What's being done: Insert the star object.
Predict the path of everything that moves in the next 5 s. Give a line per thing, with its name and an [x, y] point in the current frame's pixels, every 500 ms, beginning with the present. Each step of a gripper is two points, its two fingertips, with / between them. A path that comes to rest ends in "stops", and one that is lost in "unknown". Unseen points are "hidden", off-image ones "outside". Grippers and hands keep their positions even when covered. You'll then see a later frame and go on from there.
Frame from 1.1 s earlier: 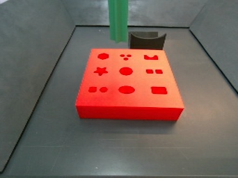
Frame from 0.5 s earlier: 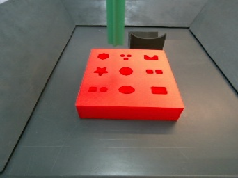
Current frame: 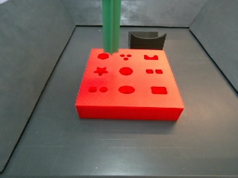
green star peg: [112, 23] [111, 28] [114, 30] [110, 32] [103, 34] [100, 36] [96, 39] [96, 40] [99, 38] [99, 41] [98, 45]
gripper: outside [117, 8]/[101, 11] [121, 13]/[106, 17] [114, 15]/[98, 19] [109, 18]/[92, 22] [106, 21]/[89, 24] [101, 26]/[85, 29] [102, 28]/[85, 30] [105, 25]/[89, 28] [105, 27]/[87, 29] [105, 36]/[89, 37]

